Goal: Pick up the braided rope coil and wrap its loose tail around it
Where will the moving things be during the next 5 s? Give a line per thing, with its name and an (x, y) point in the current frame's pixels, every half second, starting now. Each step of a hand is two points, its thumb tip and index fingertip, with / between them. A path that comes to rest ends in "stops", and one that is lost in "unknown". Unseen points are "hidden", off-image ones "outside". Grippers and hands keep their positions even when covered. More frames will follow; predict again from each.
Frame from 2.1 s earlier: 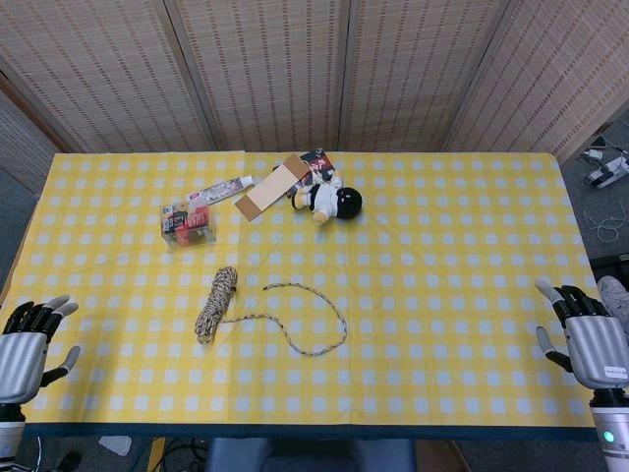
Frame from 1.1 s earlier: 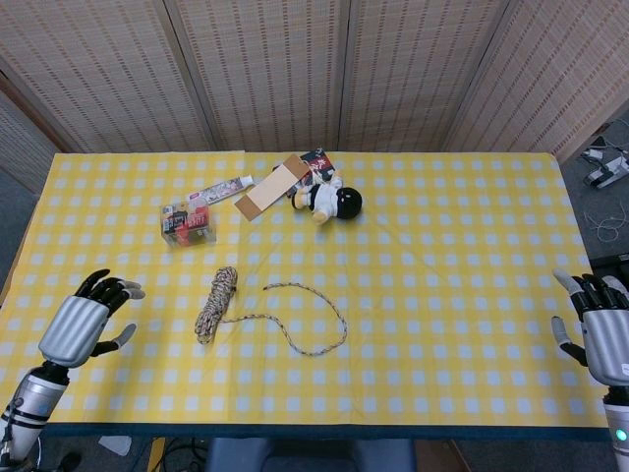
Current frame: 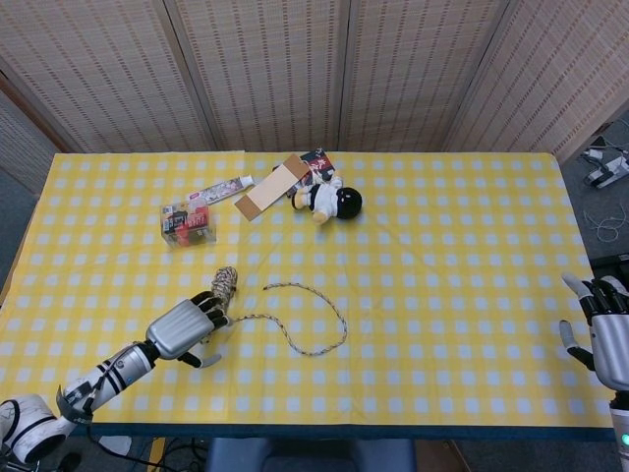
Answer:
braided rope coil: (219, 305) (218, 303) (213, 287) (211, 286) (211, 286) (211, 286) (211, 286) (211, 286) (211, 283) (210, 278) (207, 274)
left robot hand: (219, 356)/(230, 323) (215, 354)/(222, 323) (194, 332)/(199, 302) (191, 301)/(189, 274) (196, 291)/(189, 262) (205, 296)/(200, 266) (197, 299)/(199, 271) (205, 298)/(194, 275) (205, 295)/(192, 273) (205, 291)/(192, 269) (200, 285)/(191, 265)
right robot hand: (564, 322)/(563, 275) (567, 323)/(566, 277) (568, 324)/(568, 277) (570, 324)/(571, 278) (575, 325)/(577, 279) (575, 325)/(577, 279) (576, 326)/(579, 279) (577, 326)/(580, 279) (579, 327)/(582, 280) (581, 328)/(585, 280) (577, 326)/(579, 279)

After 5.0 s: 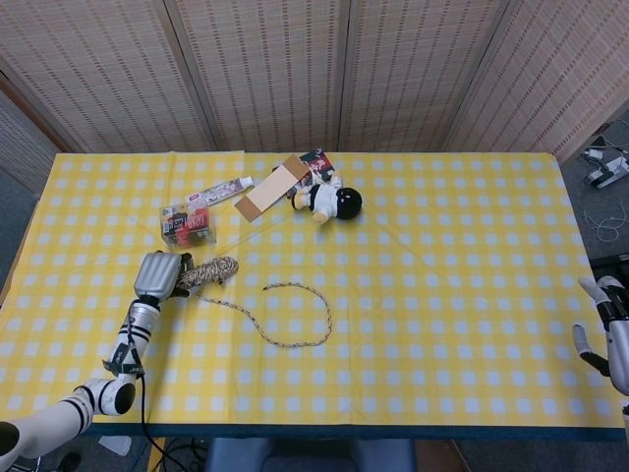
braided rope coil: (207, 274) (210, 261) (218, 255) (222, 252) (221, 253) (217, 255) (216, 256) (215, 256) (213, 256) (210, 255) (208, 254)
left robot hand: (200, 285)/(191, 265) (205, 274)/(195, 254) (213, 270)/(200, 248) (218, 267)/(205, 245) (217, 269)/(205, 246) (214, 270)/(201, 248) (214, 271)/(200, 250) (213, 271)/(199, 250) (211, 271)/(197, 250) (208, 271)/(194, 250) (206, 270)/(191, 249)
right robot hand: (577, 326)/(579, 279) (532, 314)/(519, 273) (443, 313)/(426, 291) (372, 313)/(363, 301) (339, 316)/(331, 307) (326, 321)/(316, 314) stops

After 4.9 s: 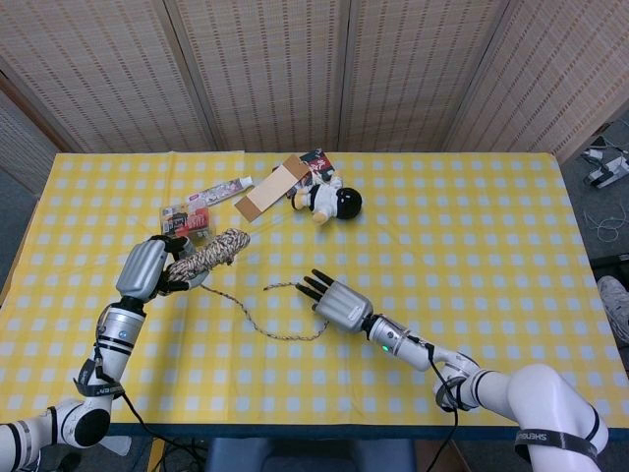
braided rope coil: (209, 255) (202, 250) (197, 237) (248, 247) (297, 273) (299, 256) (253, 215) (222, 194) (215, 194) (238, 224) (264, 257)
left robot hand: (207, 271)/(193, 250) (202, 265)/(187, 245) (195, 252)/(179, 232) (244, 263)/(232, 243) (293, 287)/(283, 263) (296, 273)/(285, 248) (252, 237)/(237, 211) (225, 211)/(207, 192) (219, 210)/(200, 191) (237, 241)/(224, 221) (261, 270)/(252, 247)
right robot hand: (326, 321)/(320, 316) (328, 317)/(322, 312) (330, 309)/(325, 303) (296, 260)/(290, 253) (274, 220)/(268, 211) (308, 205)/(301, 196) (334, 216)/(328, 206) (340, 252)/(333, 245) (306, 280)/(299, 275) (270, 277)/(263, 272) (266, 254)/(258, 246)

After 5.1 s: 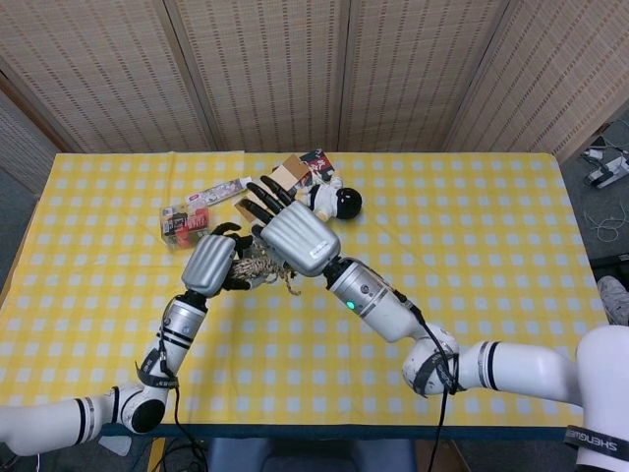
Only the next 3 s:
braided rope coil: (269, 264) (279, 271) (276, 260) (264, 238) (253, 223) (250, 223) (242, 219)
left robot hand: (266, 275)/(258, 252) (273, 283)/(267, 259) (270, 275)/(263, 250) (259, 256)/(249, 229) (250, 240)/(239, 214) (247, 239)/(235, 214) (239, 235)/(226, 211)
right robot hand: (266, 249)/(258, 240) (282, 235)/(276, 227) (297, 239)/(292, 230) (304, 251)/(298, 241) (302, 256)/(296, 243) (319, 261)/(303, 224) (344, 258)/(314, 198)

